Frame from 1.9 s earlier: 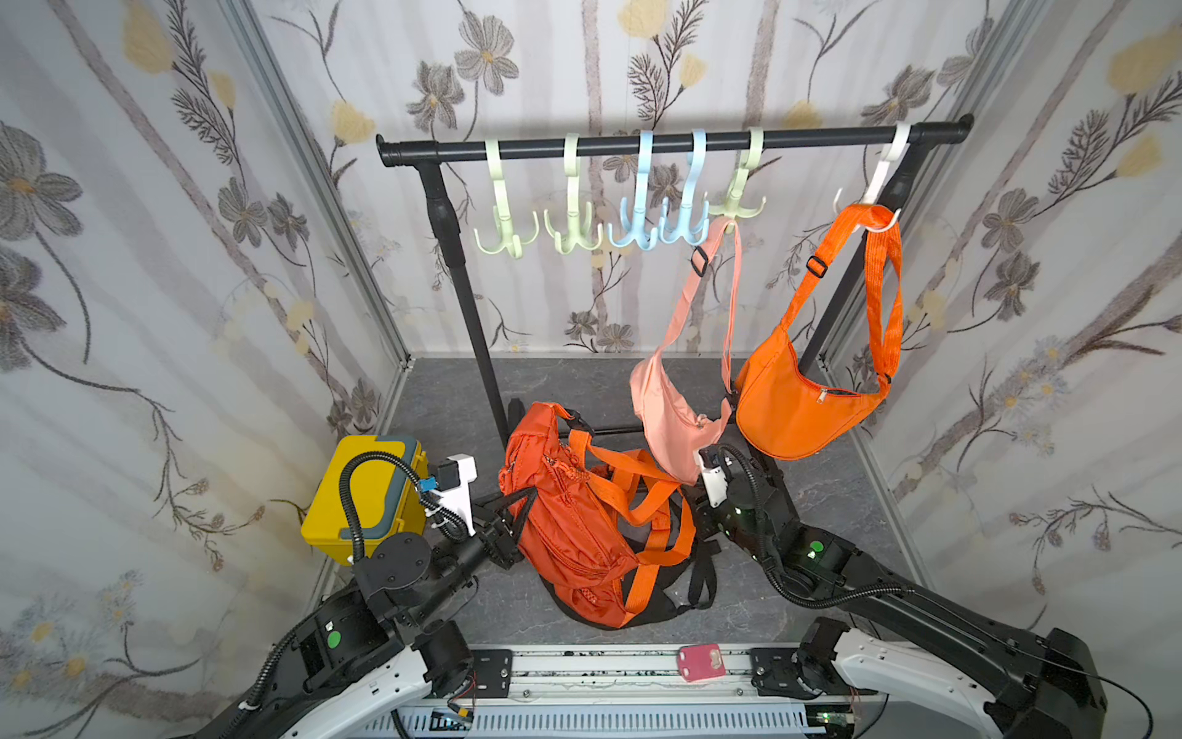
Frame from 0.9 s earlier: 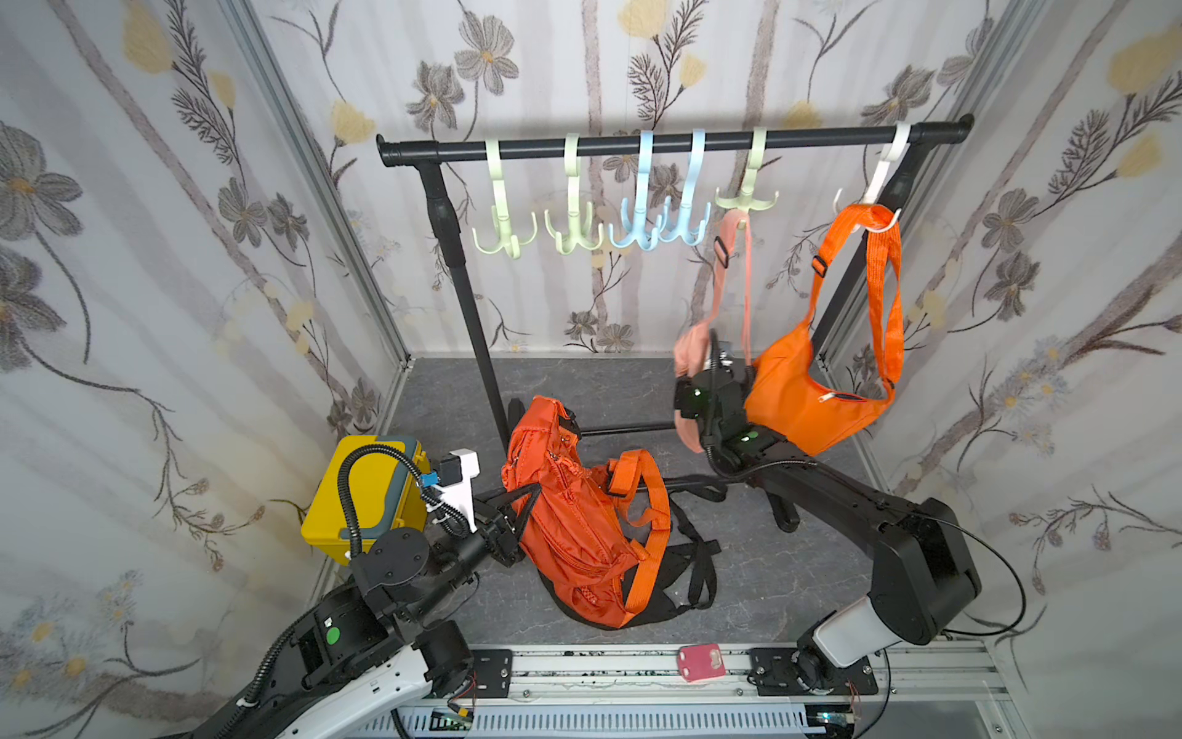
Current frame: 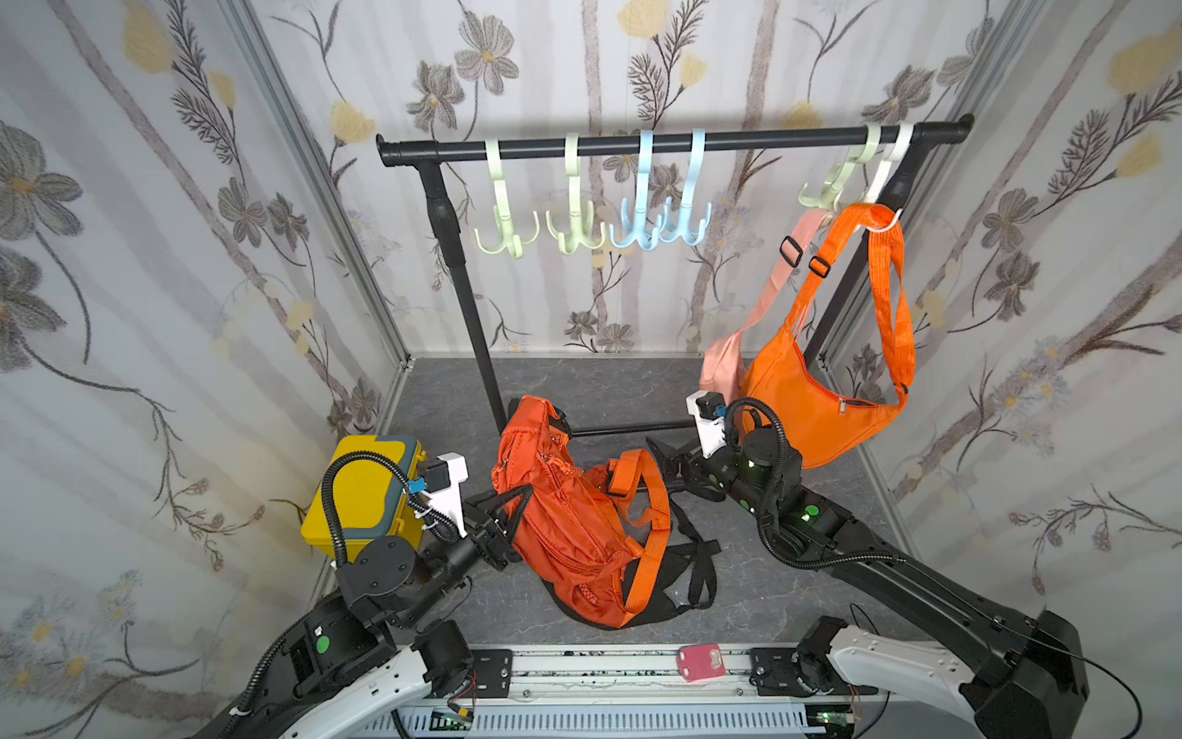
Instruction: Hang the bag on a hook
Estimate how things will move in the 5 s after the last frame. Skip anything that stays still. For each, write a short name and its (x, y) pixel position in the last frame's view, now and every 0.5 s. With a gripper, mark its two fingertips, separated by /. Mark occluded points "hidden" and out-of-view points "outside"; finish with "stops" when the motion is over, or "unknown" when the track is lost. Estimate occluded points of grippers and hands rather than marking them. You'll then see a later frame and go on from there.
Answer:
dark orange waist bag: (565, 491) (560, 516) (554, 528) (551, 528) (549, 528) (546, 527) (543, 525) (576, 493) (615, 430) (630, 392) (624, 385)
left gripper: (526, 486)/(530, 491) (521, 501)/(525, 507) (512, 511)/(516, 517) (506, 512)/(510, 517) (503, 512)/(506, 517) (501, 512)/(505, 517) (500, 510)/(504, 516) (531, 490)/(534, 495) (565, 447)/(569, 453) (582, 423)/(585, 430) (582, 423)/(585, 430)
right gripper: (646, 438)/(661, 484) (614, 492)/(625, 517) (587, 518)/(607, 535) (604, 521)/(620, 538) (608, 526)/(621, 539) (599, 504)/(609, 514) (598, 482)/(606, 489) (652, 427)/(657, 433) (710, 324)/(716, 324) (727, 260)/(734, 256) (709, 245)/(716, 241)

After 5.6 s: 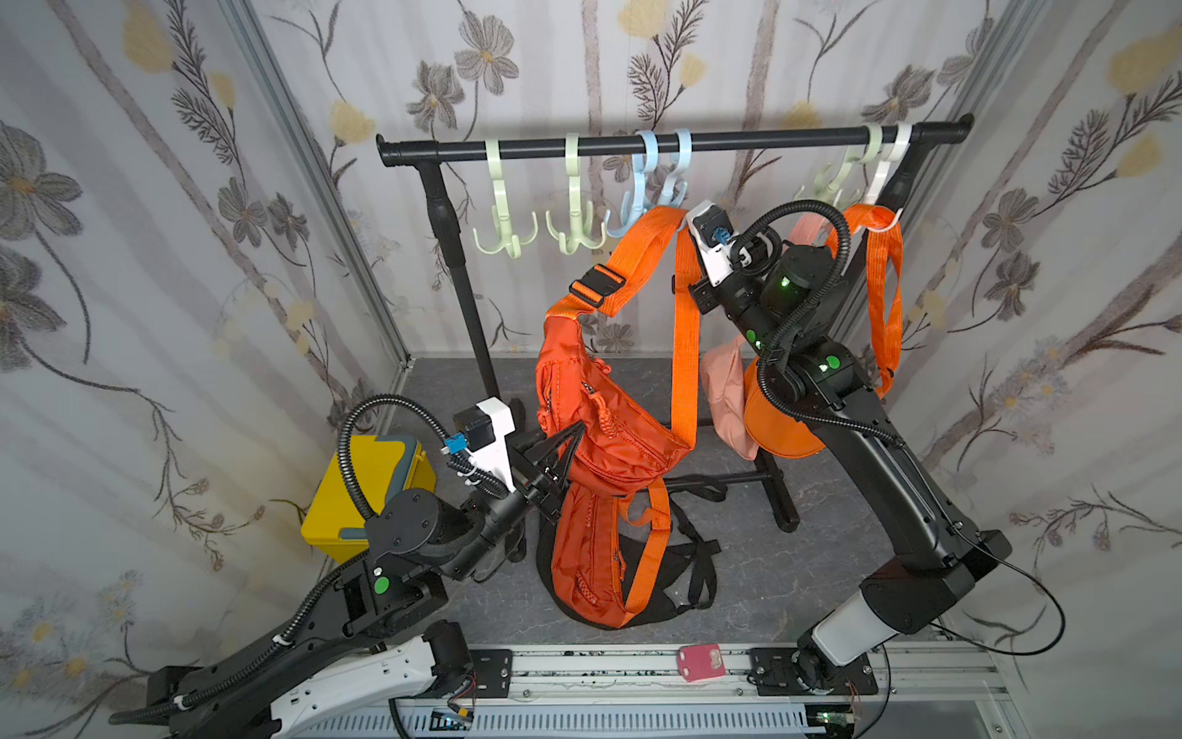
dark orange waist bag: (617, 377) (666, 381) (714, 387) (701, 364) (680, 339) (693, 336) (700, 340) (708, 327) (717, 314) (718, 312) (689, 327)
blue plastic hook: (676, 181) (714, 181) (722, 184) (721, 183) (717, 181) (720, 182) (722, 183) (721, 184) (719, 186) (717, 185) (711, 179)
blue plastic hook: (637, 190) (678, 192) (699, 199) (700, 198) (696, 194) (698, 195) (702, 196) (688, 194) (675, 192) (664, 191) (658, 192)
left gripper: (582, 423)/(585, 430) (640, 441)/(644, 448) (706, 461)/(712, 469) (726, 454)/(732, 490) (717, 386)/(718, 432) (703, 267)/(709, 283) (707, 222)/(717, 231) (690, 229)/(699, 239) (672, 236)/(681, 247) (658, 241)/(668, 251) (652, 244)/(663, 259)
right gripper: (685, 225)/(693, 222) (719, 234)/(726, 230) (741, 276)/(745, 294) (720, 264)/(727, 310) (693, 257)/(702, 305) (686, 240)/(692, 283) (711, 249)/(709, 277) (736, 228)/(738, 244) (761, 207)/(766, 210) (769, 205)/(778, 200) (726, 249)/(741, 242)

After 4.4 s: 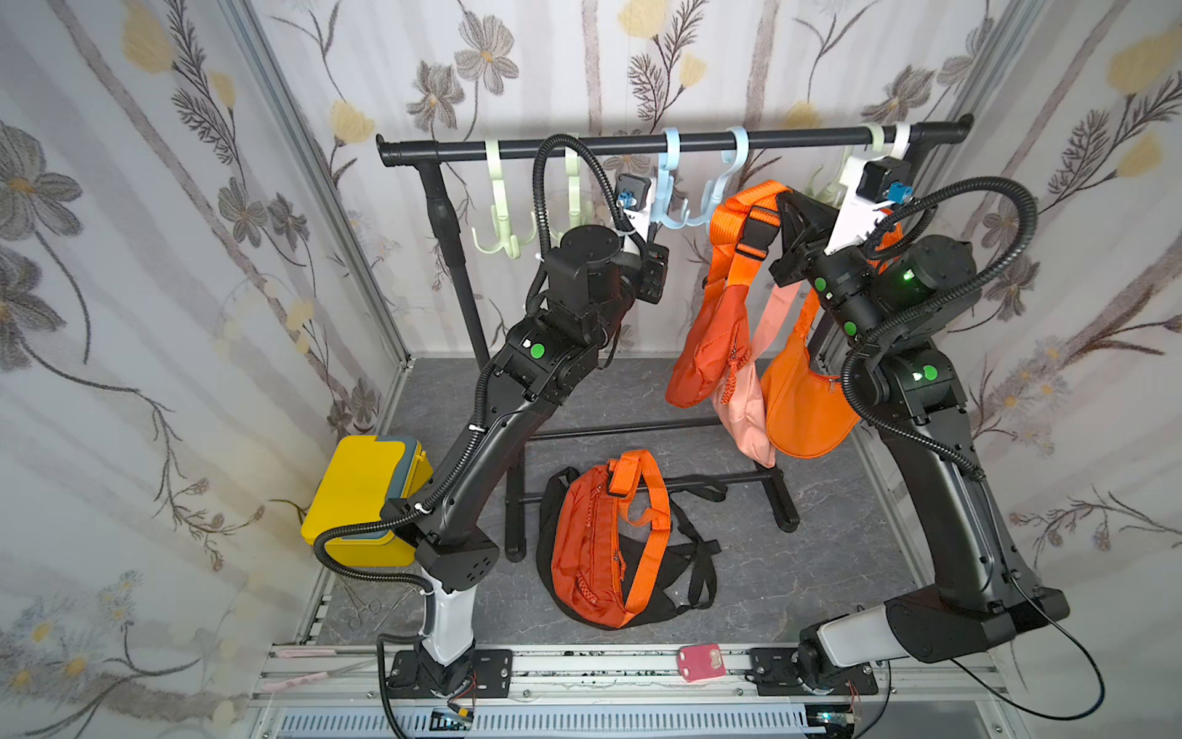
pink shoulder bag: (757, 373) (751, 367) (742, 360) (744, 360) (746, 356) (744, 352) (740, 351) (724, 366) (726, 364) (741, 358) (741, 365)
bright orange shoulder bag: (829, 360) (822, 360) (811, 360) (816, 360) (817, 360) (821, 359) (832, 355) (813, 368) stops
dark orange waist bag: (724, 309) (695, 324) (673, 340) (678, 344) (679, 337) (686, 331) (701, 327) (687, 342) (690, 331) (701, 338) (698, 354)
dark orange waist bag: (608, 541) (608, 541) (608, 541) (608, 541) (608, 541) (608, 541) (608, 541) (608, 541) (607, 537) (598, 519) (578, 513)
blue plastic hook: (718, 187) (712, 180) (710, 184) (711, 185) (711, 184) (725, 182) (760, 179) (737, 184) (729, 183) stops
left gripper: (659, 240)/(669, 249) (653, 243)/(664, 257) (639, 256)/(659, 259) (617, 312)/(649, 305) (590, 399)/(621, 386) (568, 463)/(597, 454) (565, 472)/(593, 475) (570, 513)/(588, 529) (578, 530)/(590, 541) (564, 507)/(573, 515) (541, 501)/(548, 508)
right gripper: (778, 196)/(785, 192) (734, 240)/(748, 234) (720, 266)/(739, 254) (701, 312)/(735, 295) (640, 382)/(674, 373) (618, 402)/(638, 420) (649, 395)/(659, 425) (644, 465)/(657, 498) (646, 490)/(658, 524) (655, 493)/(667, 524) (641, 519)/(657, 542)

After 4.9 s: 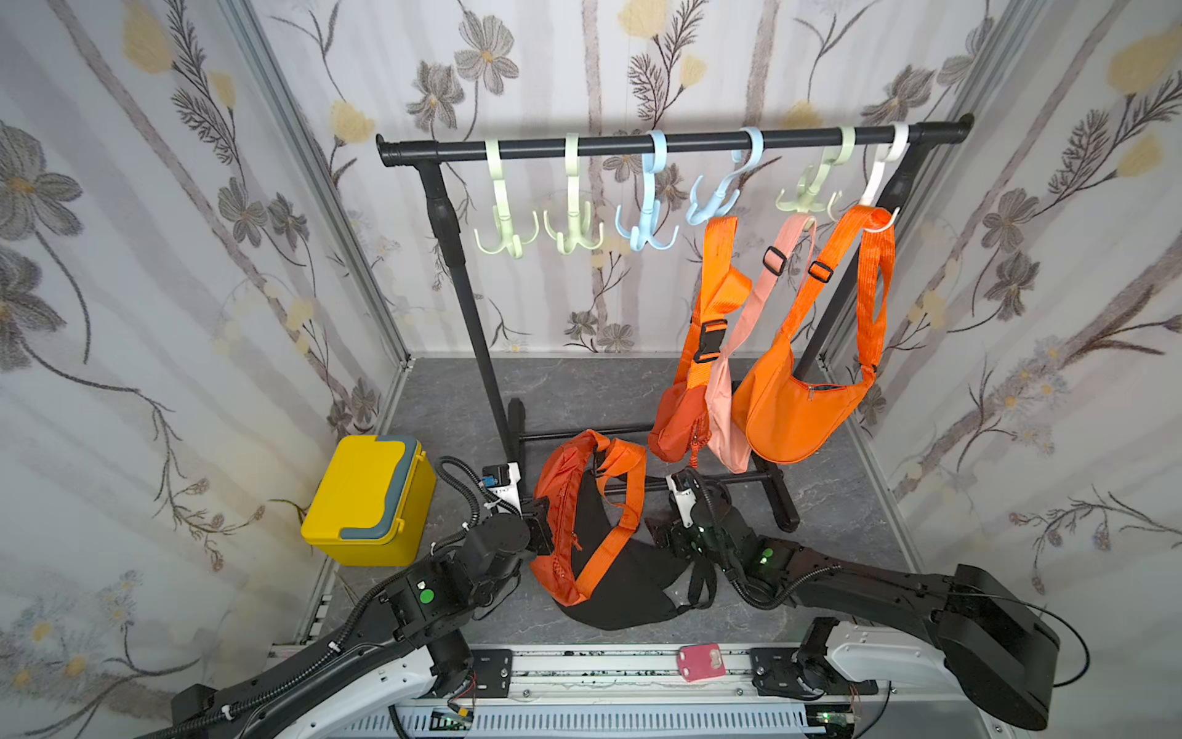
pink shoulder bag: (742, 366) (737, 362) (737, 366) (739, 362) (741, 362) (741, 367) (741, 368) (737, 364) (753, 365) (775, 357) (782, 351)
bright orange shoulder bag: (807, 364) (805, 364) (805, 364) (809, 364) (809, 364) (809, 364) (809, 364) (810, 364) (821, 361) (839, 353) (850, 346)
dark orange waist bag: (698, 358) (698, 334) (693, 334) (701, 345) (698, 342) (691, 347) (694, 349) (695, 344) (713, 344) (740, 338) (759, 334)
dark orange waist bag: (580, 512) (571, 517) (564, 514) (537, 472) (549, 381) (542, 313) (567, 317) (593, 340) (638, 372) (687, 377) (717, 360)
blue plastic hook: (724, 188) (727, 185) (728, 185) (726, 186) (726, 185) (728, 185) (728, 185) (731, 185) (752, 183) (783, 182) (805, 181)
blue plastic hook: (648, 203) (648, 203) (648, 203) (648, 203) (648, 203) (648, 203) (643, 189) (638, 191) (644, 196) (685, 192) (735, 188)
left gripper: (543, 501)/(550, 508) (533, 504)/(540, 510) (523, 504)/(531, 508) (478, 485)/(485, 486) (471, 417)/(479, 418) (495, 376)/(503, 379) (547, 384)/(552, 389) (588, 404)/(593, 410) (634, 444)/(639, 450) (696, 459)/(699, 481) (695, 491)/(690, 522)
right gripper: (645, 519)/(661, 543) (629, 519)/(640, 536) (624, 511)/(634, 522) (650, 467)/(658, 466) (711, 343)/(718, 341) (725, 217)/(734, 213) (681, 221)/(689, 217) (666, 250)/(673, 246) (702, 283)/(710, 279) (740, 314)/(752, 307) (764, 337)/(778, 327)

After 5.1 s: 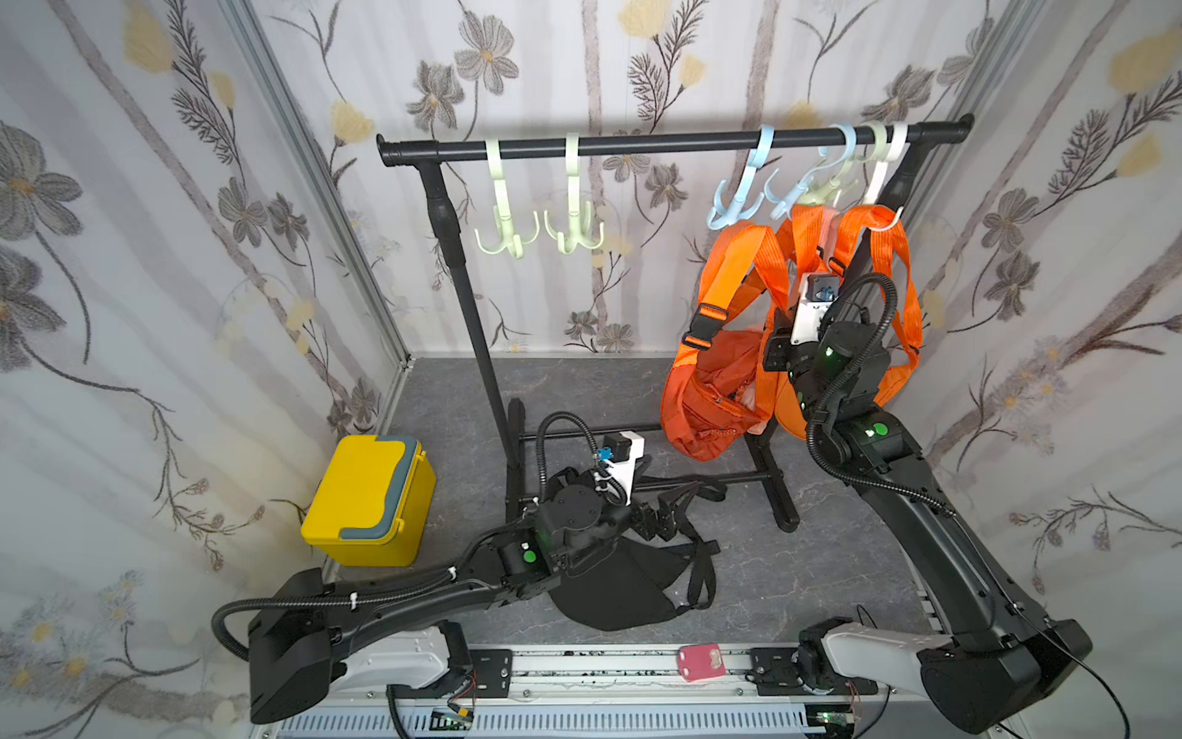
bright orange shoulder bag: (851, 345) (815, 358) (805, 362) (809, 364) stops
dark orange waist bag: (720, 357) (678, 369) (672, 360) (674, 373) (673, 374) (667, 366) (667, 360) (678, 352) (672, 348) (674, 353) (674, 359)
black sling bag: (619, 558) (619, 558) (619, 558) (619, 556) (623, 541) (614, 508) (591, 510) (576, 514) (568, 513) (561, 508) (562, 466)
blue plastic hook: (742, 188) (735, 187) stops
left gripper: (685, 503)/(678, 532) (619, 521)/(615, 558) (571, 549)/(580, 582) (555, 572)/(564, 604) (558, 560)/(567, 583) (544, 522)/(551, 533) (524, 510)/(532, 519) (504, 521)/(511, 529) (494, 522)/(501, 530) (488, 520)/(495, 526) (491, 489)/(498, 493)
right gripper: (766, 340)/(781, 331) (709, 414)/(722, 438) (669, 499)/(676, 528) (660, 500)/(671, 529) (668, 496)/(677, 525) (689, 504)/(702, 526) (665, 514)/(676, 536) (658, 510)/(667, 528) (650, 510)/(659, 524) (642, 513)/(650, 521) (649, 428)/(656, 431)

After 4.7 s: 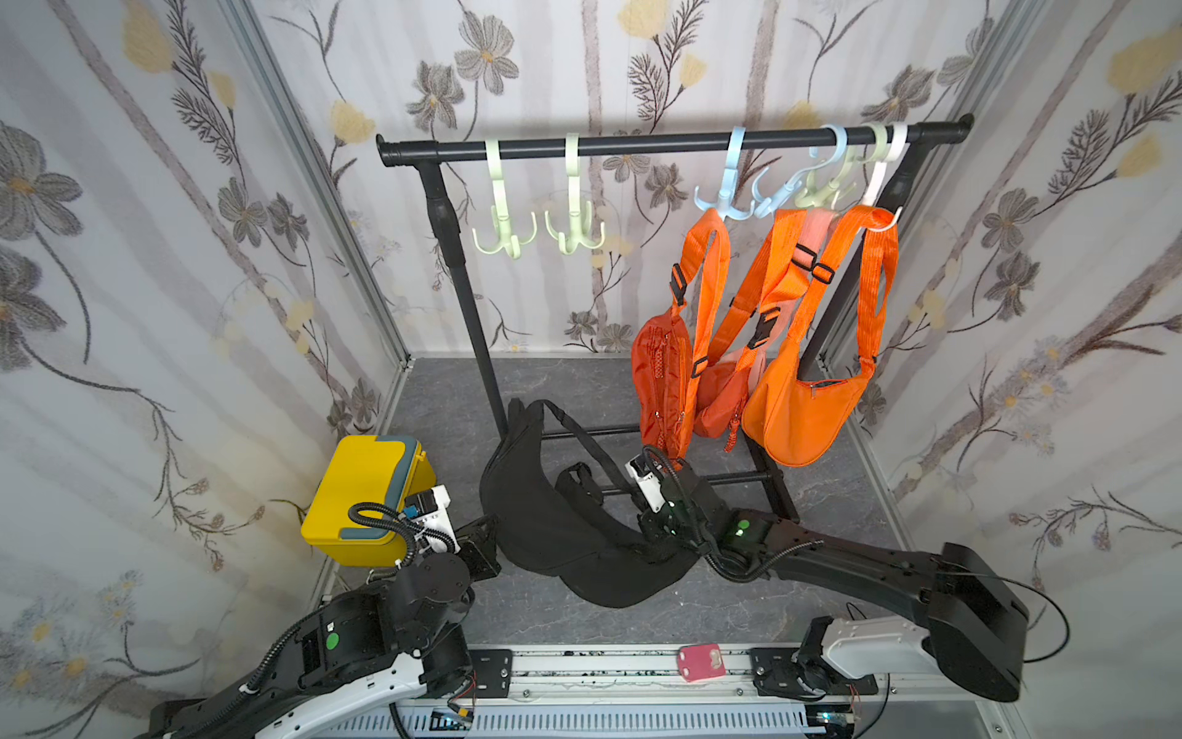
black sling bag: (558, 506) (564, 440) (558, 379) (529, 346) (538, 357) (599, 401) (641, 421) (638, 410) (629, 397) stops
green plastic hook: (574, 207) (574, 207) (574, 207) (574, 207) (574, 204) (589, 203) (635, 202) (658, 200) stops
left gripper: (486, 519)/(493, 525) (495, 468)/(502, 473) (487, 430)/(494, 433) (457, 416)/(464, 418) (471, 421)/(478, 423) (548, 453)/(555, 459) (622, 477)/(633, 488) (615, 499)/(631, 525) (576, 530)/(592, 561) (555, 556)/(570, 584) (559, 556)/(574, 581)
right gripper: (639, 514)/(646, 519) (656, 372)/(663, 372) (675, 251)/(682, 247) (650, 195)/(658, 192) (622, 226)/(630, 222) (647, 288)/(657, 305) (650, 353)/(665, 393) (612, 431)/(631, 465) (603, 495)/(623, 518) (616, 532)/(636, 550) (619, 535)/(638, 553)

